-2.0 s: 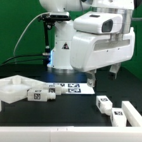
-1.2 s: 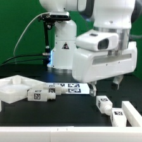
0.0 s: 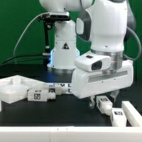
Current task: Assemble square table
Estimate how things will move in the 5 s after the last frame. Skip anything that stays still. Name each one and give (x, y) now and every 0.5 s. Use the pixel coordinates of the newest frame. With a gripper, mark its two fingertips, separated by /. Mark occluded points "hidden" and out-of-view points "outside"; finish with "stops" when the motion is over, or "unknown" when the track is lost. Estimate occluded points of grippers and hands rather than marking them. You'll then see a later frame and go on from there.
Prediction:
white table leg: (104, 105) (101, 102) (96, 89) (95, 91) (94, 91) (94, 91) (94, 91) (94, 91) (94, 91) (94, 91) hidden
gripper: (95, 107)/(109, 103) (98, 106)/(106, 103) (92, 90)/(99, 88) (90, 91)/(97, 90) (87, 92)/(99, 90) (88, 84)/(107, 81) (90, 86)/(110, 84) (96, 98)/(118, 96) (97, 99)/(120, 97) (99, 105)/(125, 103) (99, 114)/(126, 112)

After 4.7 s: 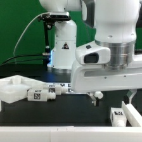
white table leg: (118, 118) (118, 118) (118, 118) (116, 116) (110, 108) (115, 95) (115, 91) (116, 87) (116, 86) (116, 89) (116, 91)
gripper: (99, 105)/(124, 103) (99, 117)/(126, 115) (100, 122)/(125, 120) (104, 122)/(121, 120) (105, 111)/(117, 110) (110, 97)/(121, 96) (110, 84)/(120, 83) (110, 85)/(120, 85) (113, 86)/(121, 85) (115, 90)/(123, 89) (114, 93)/(122, 93)

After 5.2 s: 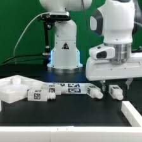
gripper: (110, 92)/(123, 90) (96, 79)/(116, 77) (82, 81)/(100, 77) (71, 77)/(90, 73) (46, 76)/(65, 71) (29, 79)/(47, 73) (21, 77)/(40, 72) (1, 86)/(19, 80) outside/(15, 82) outside/(6, 90) outside

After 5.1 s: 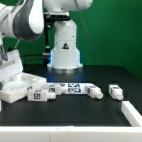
white square tabletop: (16, 87) (19, 76) (30, 81) (33, 86) (55, 95) (63, 100) (80, 111) (87, 113) (96, 115) (101, 116) (101, 116)
gripper: outside outside (6, 91)/(8, 91) (3, 92)/(5, 91) (26, 97)/(28, 97) (27, 98)/(29, 98) (46, 109)/(48, 109) (55, 112)/(57, 113) (66, 117)/(68, 117) (66, 118)/(69, 118) (56, 104)/(79, 105)

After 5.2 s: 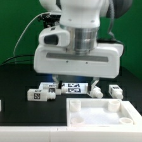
white table leg: (116, 92) (116, 92) (116, 92) (116, 92) (116, 92) (116, 92) (116, 92) (116, 92) (118, 92) (119, 88) (124, 89)
gripper: (61, 90)/(86, 91) (70, 92)/(95, 93) (84, 85)/(108, 85) (105, 81)/(127, 81) (109, 81)/(131, 82) (111, 88)/(132, 89) (113, 90)/(133, 88) (110, 92)/(129, 90) (114, 93)/(125, 92) (117, 89)/(124, 87) (122, 89)/(125, 87)

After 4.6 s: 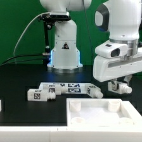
white table leg: (119, 88) (125, 89) (125, 91) (120, 93) (117, 93) (114, 93) (112, 93) stops
gripper: (118, 89)/(124, 87) (125, 89)/(127, 86) (129, 91)/(126, 89) (126, 93)/(119, 92) (129, 91)/(121, 90) (120, 91)/(112, 92) (124, 89)/(108, 90) (130, 83)/(114, 82) (133, 85)/(123, 82) (131, 84)/(135, 82) (129, 84)/(139, 81)

